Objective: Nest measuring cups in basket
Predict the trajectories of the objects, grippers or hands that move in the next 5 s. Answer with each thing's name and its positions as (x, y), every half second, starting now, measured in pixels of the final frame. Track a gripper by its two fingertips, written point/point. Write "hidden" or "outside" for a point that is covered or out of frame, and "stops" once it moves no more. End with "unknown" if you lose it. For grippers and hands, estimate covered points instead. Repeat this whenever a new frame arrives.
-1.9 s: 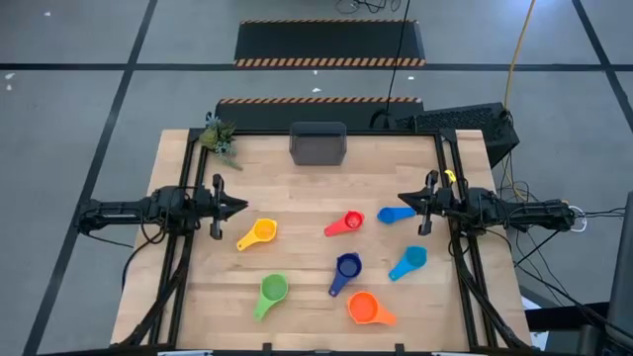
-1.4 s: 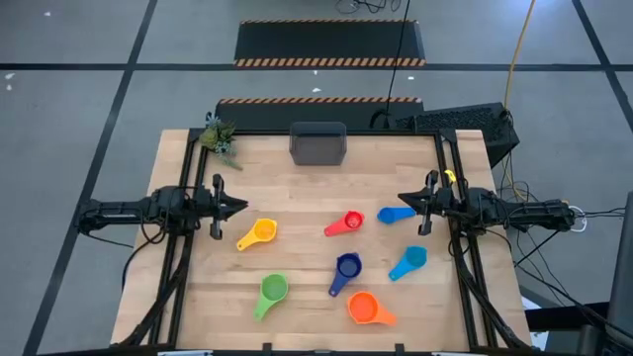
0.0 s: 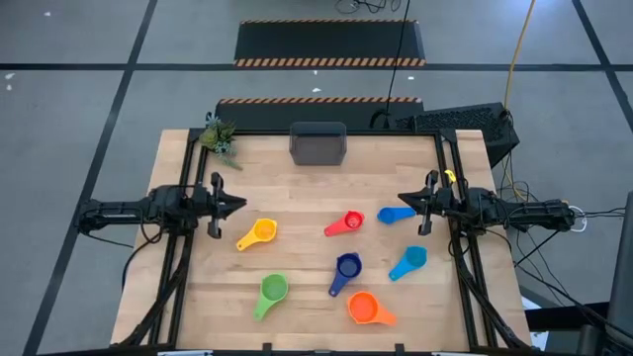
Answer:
robot's left gripper: (247, 201)/(247, 204) (246, 200)/(246, 203) (246, 200)/(246, 202) (248, 204)/(248, 207) (262, 209)/(261, 212) (283, 228)/(282, 232) (293, 250)/(292, 253) (286, 273)/(285, 276) (279, 286)/(278, 289) (274, 309)/(268, 324) (267, 323)/(258, 337)
robot's right gripper: (398, 196)/(398, 196) (398, 196)/(398, 196) (398, 196)/(398, 196) (398, 196)/(398, 196) (398, 196)/(398, 196) (398, 196)/(398, 196) (397, 202)/(397, 202) (389, 222)/(389, 222) (368, 253)/(368, 253) (354, 281)/(354, 281) (349, 285)/(349, 285)

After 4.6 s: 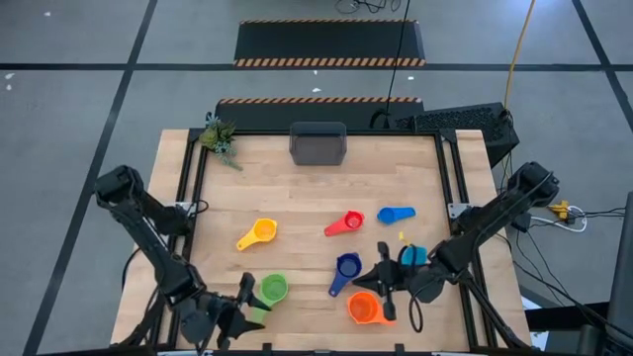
orange measuring cup: (369, 310) (369, 310) (369, 310) (369, 310) (369, 310) (369, 310) (369, 310) (369, 306) (368, 291) (366, 284) (365, 277)
robot's left gripper: (272, 311)/(265, 328) (264, 324)/(254, 338) (260, 320)/(246, 332) (265, 313)/(252, 323) (270, 306)/(258, 317) (274, 302)/(263, 314) (274, 302)/(263, 314) (278, 297)/(268, 309) (284, 291)/(275, 304) (277, 288)/(271, 302) (267, 287)/(264, 298)
robot's right gripper: (352, 283)/(352, 283) (349, 285)/(349, 285) (349, 285)/(349, 285) (369, 311)/(369, 311) (384, 336)/(384, 333) (385, 354)/(384, 351) (370, 344)/(370, 341) (360, 323)/(360, 323) (357, 306)/(357, 306) (353, 299)/(353, 299) (347, 290)/(347, 290)

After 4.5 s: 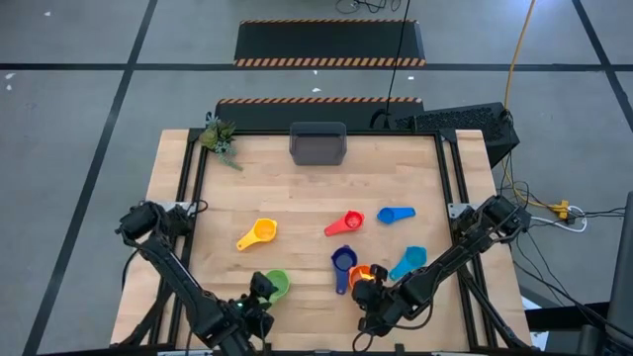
green measuring cup: (273, 291) (273, 291) (273, 291) (273, 291) (273, 291) (273, 291) (274, 291) (275, 292) (281, 286) (289, 277) (304, 265)
orange measuring cup: (366, 284) (365, 277) (364, 270) (365, 266) (367, 266) (368, 266) hidden hidden hidden hidden (368, 267)
navy measuring cup: (343, 266) (342, 260) (340, 255) (340, 247) (339, 241) stops
robot's left gripper: (277, 288)/(271, 302) (267, 287)/(264, 298) (263, 282)/(261, 293) (264, 281)/(263, 292) (256, 296)/(251, 307) (268, 298)/(256, 307) (274, 299)/(261, 298) (277, 302)/(271, 302) (276, 300)/(275, 300) (285, 287)/(284, 287) (316, 275)/(316, 276)
robot's right gripper: (353, 299)/(353, 299) (347, 290)/(347, 290) (343, 280)/(343, 280) (337, 264)/(337, 264) (335, 276)/(335, 276) (346, 284)/(346, 284) (348, 281)/(348, 281) (349, 269)/(349, 269) (345, 263)/(345, 263) (346, 273)/(346, 273) (351, 291)/(351, 290)

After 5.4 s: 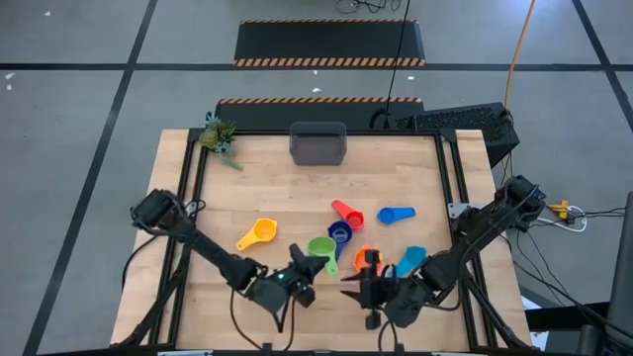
green measuring cup: (323, 253) (326, 243) (326, 244) (327, 247) (331, 256) (338, 267) (354, 280) (347, 295) (357, 306) (349, 266) (356, 264)
robot's left gripper: (330, 257)/(330, 257) (332, 245)/(332, 245) (331, 245)/(331, 245) (332, 247)/(332, 248) (331, 251)/(332, 254) (307, 235)/(317, 255) (295, 232)/(303, 248) (298, 245)/(304, 260) (295, 253)/(301, 269) (300, 244)/(306, 259) (303, 232)/(310, 247)
robot's right gripper: (341, 291)/(341, 281) (337, 273)/(338, 260) (331, 257)/(333, 252) (331, 257)/(332, 255) (334, 257)/(334, 257) (351, 275)/(351, 275) (375, 293)/(375, 293) (373, 294)/(373, 294) (383, 309)/(383, 309) (373, 269)/(373, 269) (361, 275)/(361, 275)

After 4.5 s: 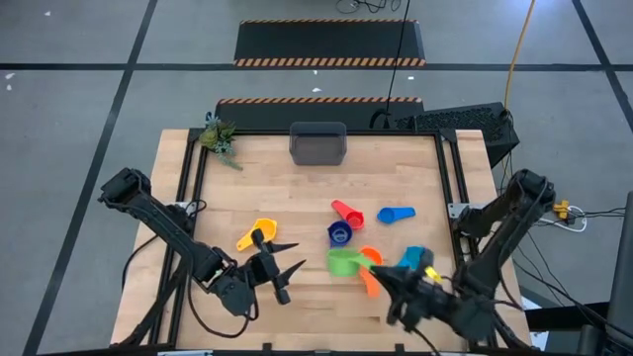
green measuring cup: (348, 263) (357, 264) (366, 265) (369, 262) (364, 254) (360, 242) (358, 237) (355, 233) stops
orange measuring cup: (369, 267) (369, 267) (369, 268) (367, 266) (363, 257) (359, 244) (359, 241) stops
robot's left gripper: (300, 244)/(306, 259) (303, 231)/(310, 246) (304, 227)/(311, 242) stops
robot's right gripper: (370, 265)/(370, 265) (363, 276)/(363, 276) (384, 270)/(384, 270) (373, 259)/(373, 259) (368, 257)/(368, 257) (362, 250)/(362, 250) stops

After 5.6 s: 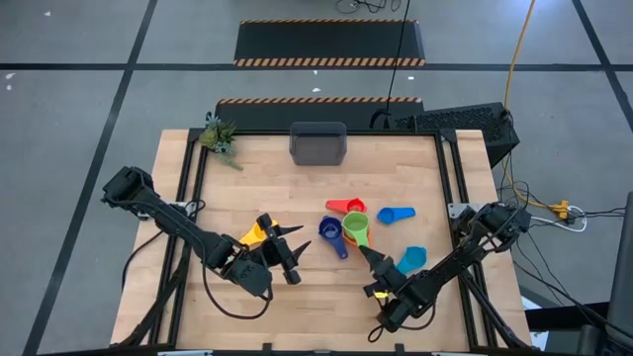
robot's right gripper: (359, 246)/(359, 246) (359, 247)/(358, 246) (363, 250)/(363, 245) (382, 247)/(381, 238) (393, 245)/(395, 233) (380, 259)/(386, 244) (371, 248)/(385, 228) (372, 249)/(384, 231) (377, 249)/(382, 239) stops

